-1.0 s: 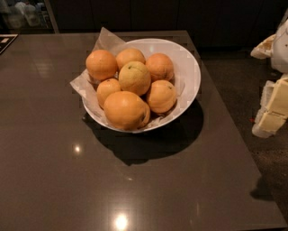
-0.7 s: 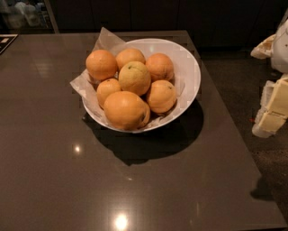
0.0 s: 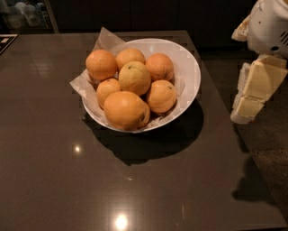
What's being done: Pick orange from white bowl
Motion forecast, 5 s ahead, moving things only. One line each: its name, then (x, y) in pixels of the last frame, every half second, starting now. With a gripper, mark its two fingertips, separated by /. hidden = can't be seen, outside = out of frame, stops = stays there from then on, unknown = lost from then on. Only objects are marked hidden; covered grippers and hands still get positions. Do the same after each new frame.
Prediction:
robot gripper: (240, 120)/(234, 37) (215, 114)/(214, 36) (195, 106)/(197, 33) (183, 99)/(186, 28) (159, 86)/(164, 19) (144, 81)/(149, 17) (134, 75)/(139, 19) (132, 78)/(137, 27) (135, 83)/(139, 36) (135, 84)/(139, 42) (136, 86)/(139, 47)

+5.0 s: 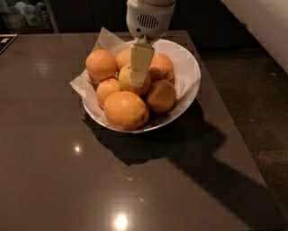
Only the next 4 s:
yellowish orange: (135, 78) (135, 78) (135, 78) (135, 78) (135, 78) (136, 77) (142, 70) (153, 64) (159, 62)
robot gripper: (136, 86)/(139, 47) (136, 88)/(138, 52) (135, 91)/(137, 58) (135, 93)/(137, 63) (136, 93)/(137, 65) (137, 93)/(138, 65) (144, 88)/(145, 58) (154, 86)/(155, 48) (162, 87)/(161, 43)

